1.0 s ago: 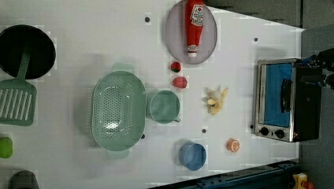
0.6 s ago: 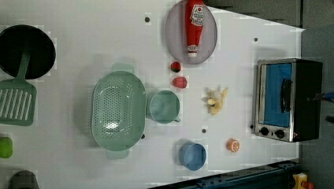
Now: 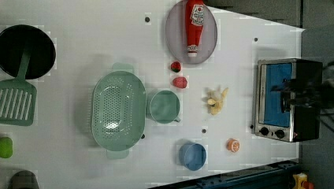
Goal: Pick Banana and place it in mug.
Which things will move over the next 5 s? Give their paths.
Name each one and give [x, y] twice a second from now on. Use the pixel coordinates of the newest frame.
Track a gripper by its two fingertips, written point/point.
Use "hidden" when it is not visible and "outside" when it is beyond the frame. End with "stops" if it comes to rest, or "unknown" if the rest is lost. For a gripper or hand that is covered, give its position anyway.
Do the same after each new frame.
peeled toy banana: [217, 101] [217, 101] [217, 101] [217, 102] [217, 102] [235, 100] [298, 91] [247, 108] [205, 113] [185, 111] [173, 110]
black robot gripper: [271, 89]/[276, 89] [233, 95]/[238, 94] [211, 102]/[219, 101] [209, 104]/[217, 103] [212, 102]/[217, 102] [230, 100]/[234, 100] [291, 90]/[295, 91] [239, 107]/[244, 108] [197, 111]/[203, 113] [183, 107]/[189, 109] [179, 103]/[185, 104]

